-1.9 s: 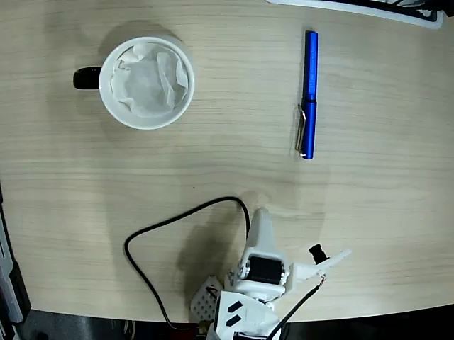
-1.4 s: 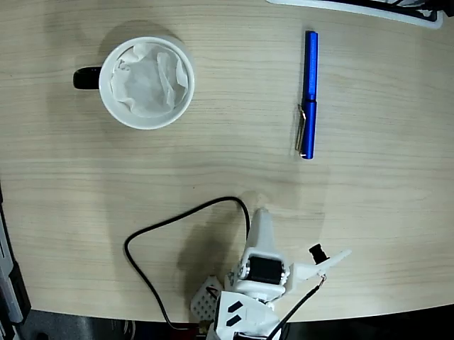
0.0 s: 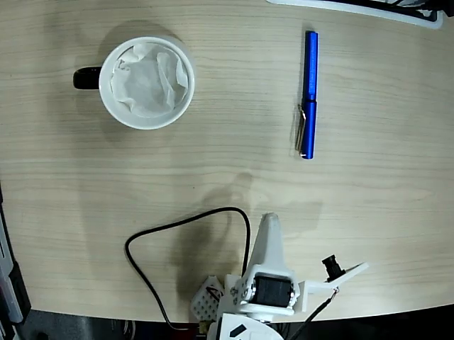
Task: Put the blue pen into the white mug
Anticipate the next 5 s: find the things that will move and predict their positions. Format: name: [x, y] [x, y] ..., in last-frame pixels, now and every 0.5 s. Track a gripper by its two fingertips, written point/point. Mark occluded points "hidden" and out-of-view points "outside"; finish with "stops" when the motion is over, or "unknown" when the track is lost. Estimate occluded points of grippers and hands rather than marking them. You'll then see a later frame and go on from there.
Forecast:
gripper: [269, 214]/[269, 214] [287, 193]/[287, 193] [291, 153]/[301, 149] [280, 134]/[302, 126] [285, 135]/[305, 129] [297, 133]/[332, 130] [299, 133]/[329, 132] [295, 132]/[323, 130] [296, 127]/[305, 126] [297, 127]/[305, 126] [308, 130]/[317, 129]

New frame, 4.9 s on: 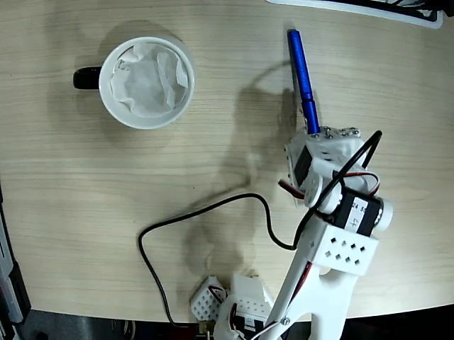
blue pen: [306, 96] [313, 93] [319, 90] [322, 99] [274, 117] [211, 129] [187, 131] [180, 115] [172, 106] stops
gripper: [307, 129]/[315, 127] [311, 132]/[320, 129] [332, 124]/[340, 120] [361, 131]/[368, 128] [323, 147]/[319, 149] [233, 155]/[222, 160] [216, 153]/[205, 156] [223, 133]/[194, 140] [237, 149]/[214, 160] [296, 186]/[296, 186] [272, 180]/[272, 180]

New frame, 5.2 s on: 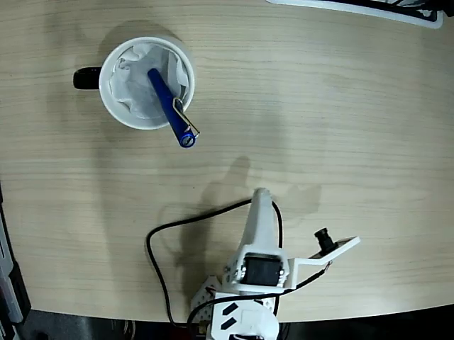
gripper: [260, 192]/[260, 192] [246, 211]/[246, 211] stops

